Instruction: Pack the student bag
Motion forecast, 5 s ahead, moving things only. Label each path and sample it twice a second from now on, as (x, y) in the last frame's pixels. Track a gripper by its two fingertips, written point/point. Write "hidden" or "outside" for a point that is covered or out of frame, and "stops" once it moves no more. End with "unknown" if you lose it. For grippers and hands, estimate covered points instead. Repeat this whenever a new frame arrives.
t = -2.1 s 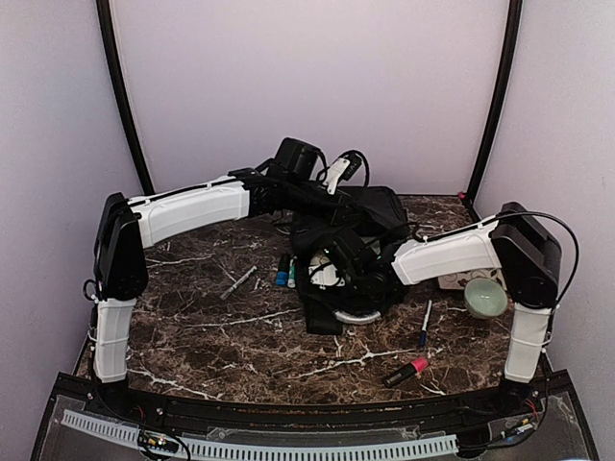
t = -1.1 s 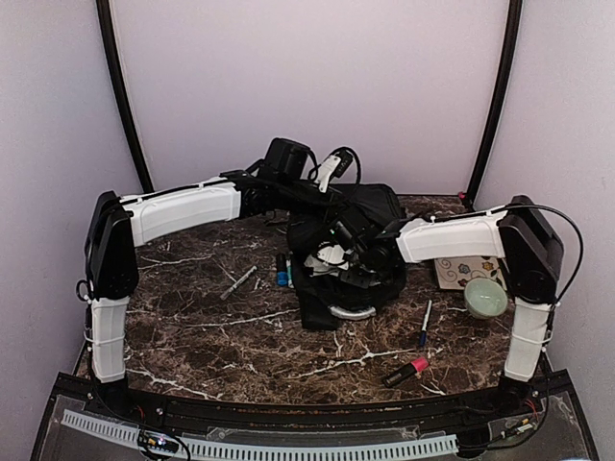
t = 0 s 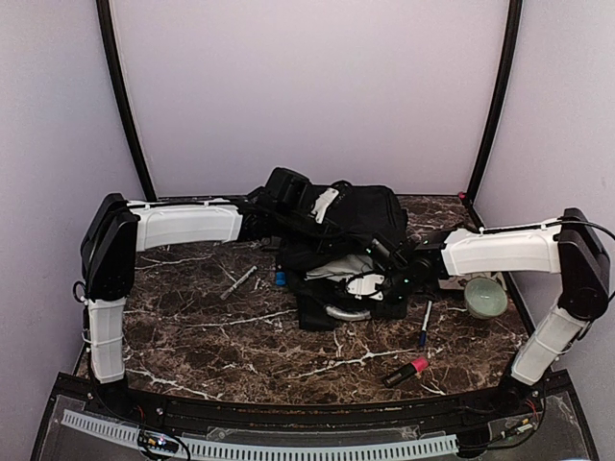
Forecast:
black backpack: (344, 253) (345, 253) (348, 255) (354, 261) stops
left gripper: (347, 238)/(344, 243) (347, 239)/(344, 244) (348, 243)/(344, 248) (330, 254)/(325, 262) (293, 269)/(287, 278) (289, 291)/(285, 297) (292, 284)/(289, 289) (292, 283)/(289, 288) (286, 293)/(283, 298) (319, 313)/(314, 320) (325, 313)/(321, 319)
right gripper: (341, 295)/(343, 286) (340, 292)/(342, 283) (348, 278)/(350, 268) (365, 294)/(372, 287) (362, 278)/(381, 278) (335, 251)/(351, 251) (327, 253)/(338, 255) (327, 254)/(337, 256) (326, 252)/(332, 254) (328, 250)/(335, 253) (343, 242)/(353, 246)

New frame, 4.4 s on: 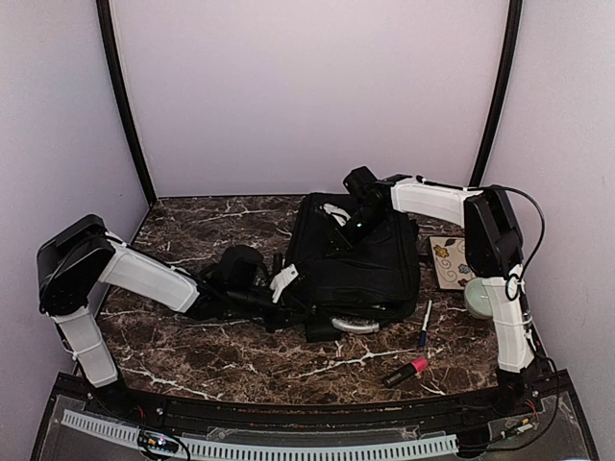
black backpack: (354, 260) (355, 261) (356, 261) (357, 261) (356, 259) (353, 256) (347, 249) stops
left gripper: (318, 313)/(313, 320) (325, 313)/(320, 319) (331, 313)/(327, 318) (335, 311)/(332, 315) (366, 304)/(362, 309) (369, 299)/(365, 304) (370, 287)/(366, 292) (372, 278)/(369, 283) (370, 275)/(367, 279) stops
right gripper: (327, 251)/(332, 254) (341, 243)/(351, 246) (356, 235)/(370, 239) (373, 240)/(391, 246) (402, 267)/(415, 273) (397, 273)/(406, 277) (395, 266)/(402, 270) (399, 269)/(406, 275) (390, 279)/(399, 285) (381, 284)/(391, 291) (385, 282)/(394, 289)

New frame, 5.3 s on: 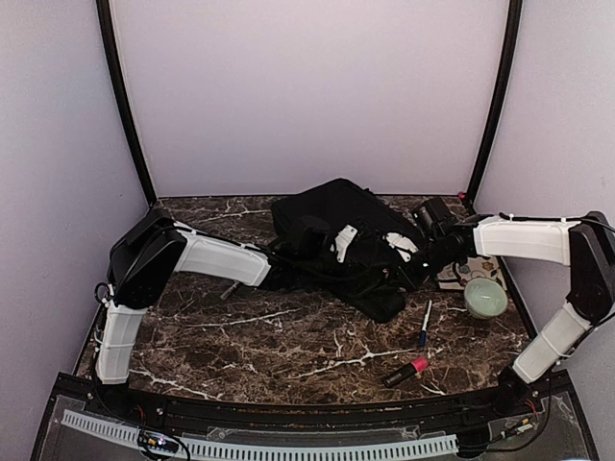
left gripper: (372, 271)/(369, 276) (372, 272)/(369, 276) (371, 271)/(368, 276) (371, 271)/(368, 276) (369, 273)/(366, 278) (360, 276)/(357, 281) (357, 281)/(354, 286) (353, 288)/(350, 293) (357, 284)/(354, 289) (361, 279)/(358, 284) (365, 274)/(362, 279)
right gripper: (391, 279)/(399, 285) (388, 282)/(395, 289) (386, 276)/(392, 284) (382, 279)/(388, 286) (402, 276)/(408, 281) (419, 277)/(425, 281) (407, 280)/(413, 284) (390, 277)/(397, 281) (386, 270)/(393, 275) stops

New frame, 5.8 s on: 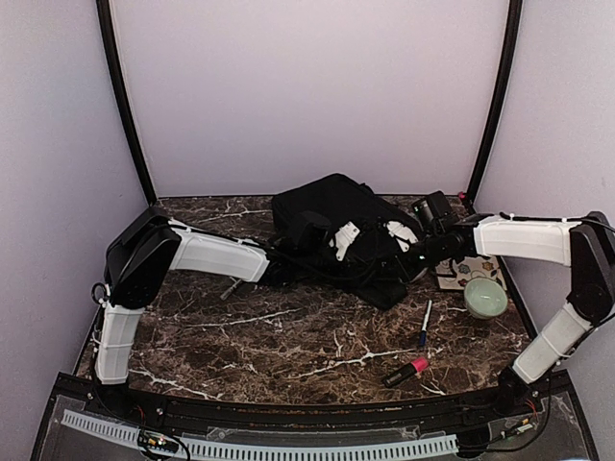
left gripper: (371, 266)/(368, 271) (371, 266)/(368, 271) (371, 265)/(368, 270) (371, 267)/(368, 272) (371, 270)/(368, 275) (371, 270)/(368, 275) (370, 270)/(367, 275) (371, 269)/(368, 273) (372, 272)/(369, 276) (366, 279)/(363, 284) (334, 285)/(331, 290)
right gripper: (386, 265)/(392, 272) (388, 267)/(393, 273) (383, 266)/(388, 273) (390, 266)/(395, 272) (402, 266)/(407, 272) (388, 267)/(393, 274) (379, 270)/(385, 277) (389, 266)/(394, 273) (400, 265)/(404, 271) (411, 268)/(416, 273) (412, 271)/(417, 275)

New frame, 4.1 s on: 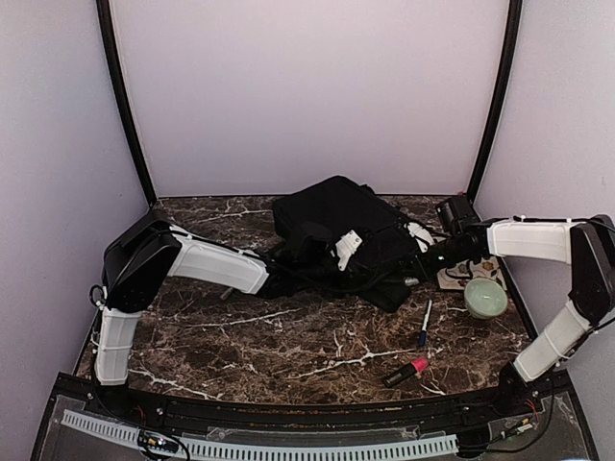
black backpack: (347, 240) (347, 244) (342, 251) (334, 255) (330, 256) stops
left gripper: (373, 275)/(370, 279) (363, 280)/(360, 285) (323, 287)/(319, 292) (330, 289)/(324, 295) (361, 293)/(356, 299) (368, 296)/(365, 302) (366, 288)/(360, 295) (364, 276)/(355, 283) (323, 242)/(311, 253) (302, 237)/(291, 247) (304, 238)/(295, 247)
right gripper: (403, 267)/(407, 273) (414, 269)/(419, 274) (411, 272)/(416, 276) (400, 277)/(405, 281) (395, 281)/(401, 285) (396, 276)/(402, 280) (403, 276)/(415, 280) (413, 279)/(432, 282) (407, 323)/(429, 323) (394, 366)/(416, 369) (390, 373)/(409, 378)

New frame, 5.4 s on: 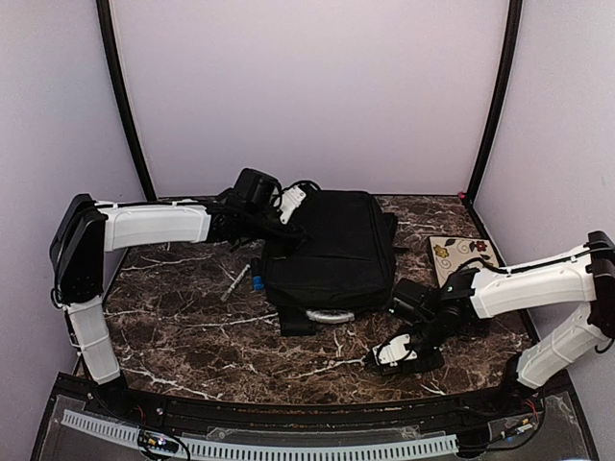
black backpack: (329, 255) (329, 255) (329, 255) (329, 258) (333, 264) (337, 269) stops
black highlighter with pink cap: (402, 368) (406, 316) (406, 311) hidden hidden hidden (339, 259) stops
left gripper: (309, 238)/(300, 246) (325, 258)/(320, 262) (335, 262)/(329, 266) (338, 248)/(333, 251) (339, 239)/(335, 243) (339, 237)/(335, 240) (339, 236)/(335, 239) (336, 235)/(332, 239) (330, 236)/(327, 240) stops
right gripper: (390, 370)/(405, 374) (403, 322)/(411, 314) (402, 317)/(410, 308) (380, 287)/(387, 278) (344, 280)/(349, 270) (324, 278)/(328, 269) (324, 267)/(329, 258) (323, 270)/(327, 257) (346, 277)/(348, 262) (389, 306)/(400, 300) (415, 333)/(434, 335)

